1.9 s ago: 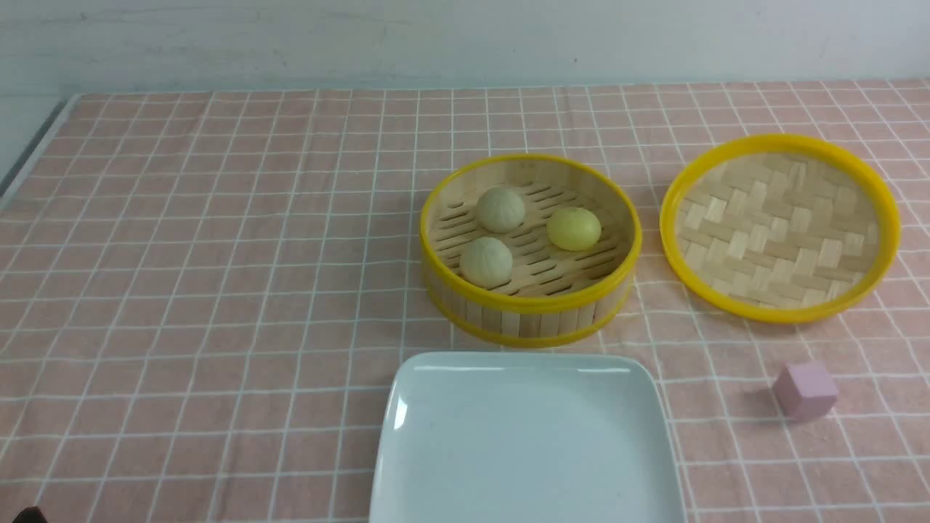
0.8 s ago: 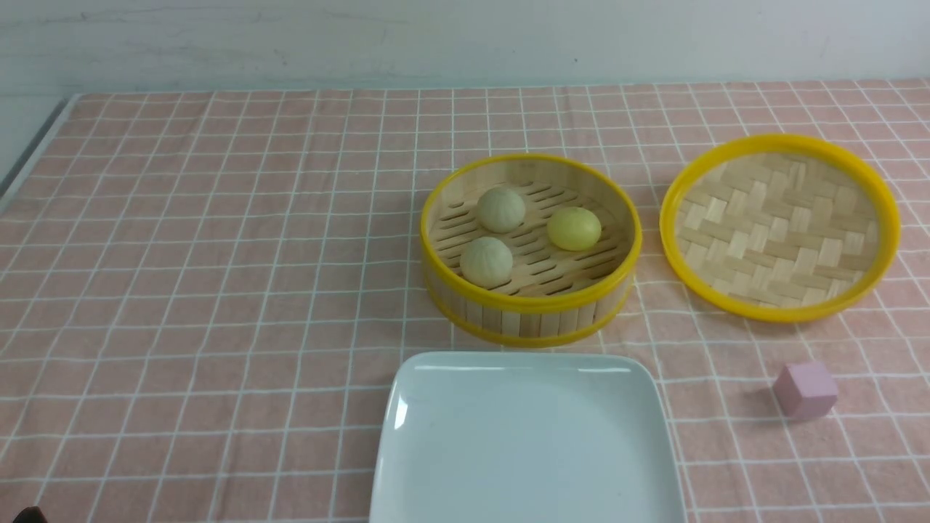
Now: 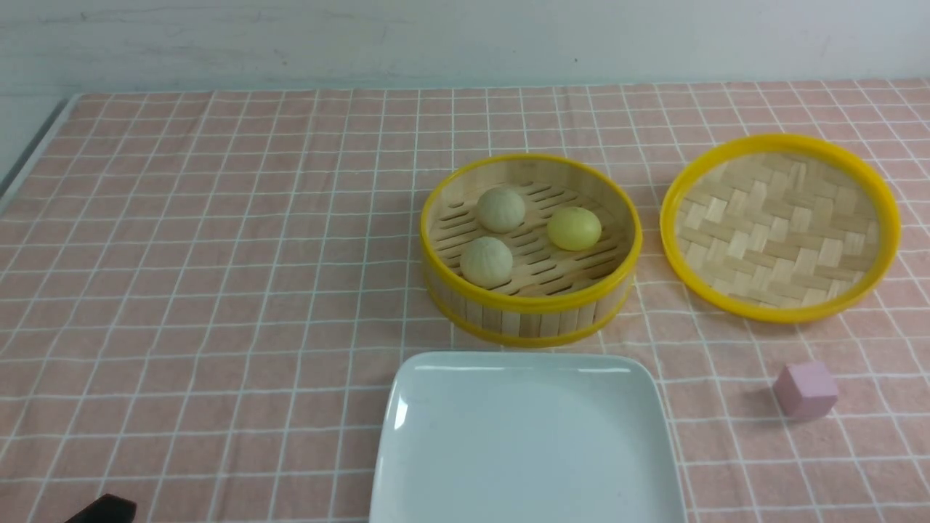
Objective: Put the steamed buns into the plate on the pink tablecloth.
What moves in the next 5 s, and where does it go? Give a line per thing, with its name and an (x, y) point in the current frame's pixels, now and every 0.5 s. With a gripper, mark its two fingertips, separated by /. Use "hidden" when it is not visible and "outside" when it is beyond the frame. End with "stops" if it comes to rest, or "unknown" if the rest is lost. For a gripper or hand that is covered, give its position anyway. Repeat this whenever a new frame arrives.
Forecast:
yellow steamed bun: (574, 228) (574, 228) (574, 228) (574, 228) (574, 228) (577, 326) (581, 424) (587, 446) stops
robot's left gripper: outside/(114, 509) (43, 430)/(44, 430) outside outside outside outside outside outside outside/(172, 518) (285, 318)/(336, 305) (453, 225)/(496, 226)
robot's right gripper: outside outside (776, 440)/(776, 440) (599, 273)/(605, 271) (557, 215)/(587, 206) (600, 190)/(602, 190) (568, 392)/(572, 390) (543, 407)/(596, 382) (868, 383)/(869, 383) outside outside

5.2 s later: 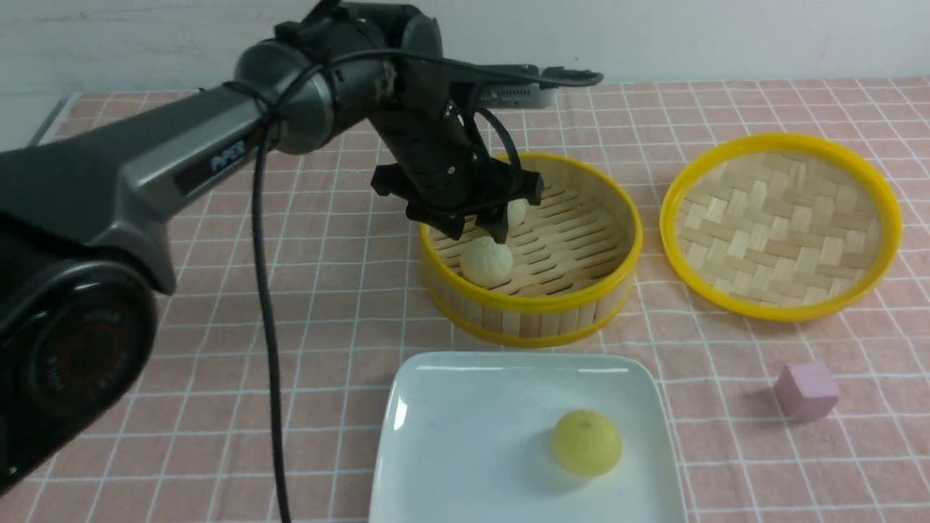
white steamed bun: (485, 261) (481, 248) (436, 209) (471, 399) (468, 419) (465, 420) (465, 420) hidden hidden hidden hidden
robot's left gripper: (465, 231)/(505, 234) (482, 240)/(486, 241) (434, 204)/(438, 205) (457, 383)/(489, 388) (495, 303)/(527, 304) (496, 188)/(513, 186) (481, 204)/(499, 202) (515, 43)/(518, 43) (469, 150)/(472, 151) (530, 522)/(534, 522) (545, 491)/(551, 493)

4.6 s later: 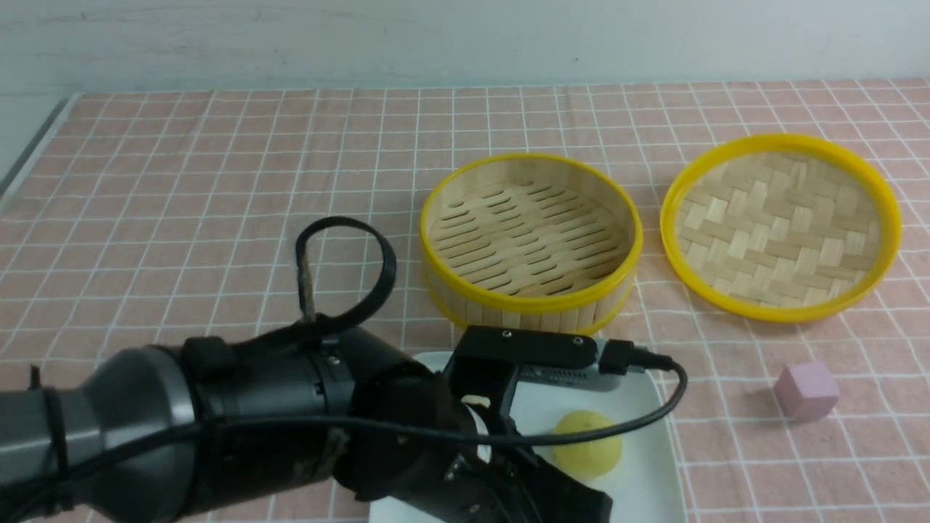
robot's left gripper: (536, 516)/(540, 517) (542, 490)/(552, 492) (522, 470)/(567, 480) (524, 362)/(524, 362) (519, 361)/(519, 361) (521, 357)/(523, 358) (525, 352)/(528, 353) (523, 355)/(527, 356) (427, 294)/(431, 296) (145, 295)/(149, 297) (140, 428)/(144, 429)

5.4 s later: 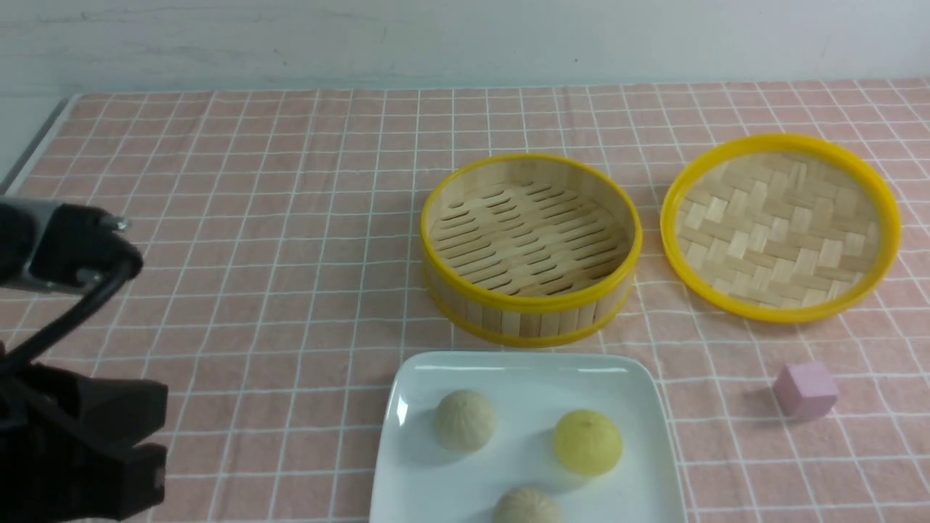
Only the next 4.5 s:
robot's left gripper: (154, 398)/(158, 399) (71, 492)/(76, 492) (300, 432)/(304, 439) outside (259, 434)/(265, 441) (98, 388)/(108, 390) (4, 472)/(16, 470) outside outside outside

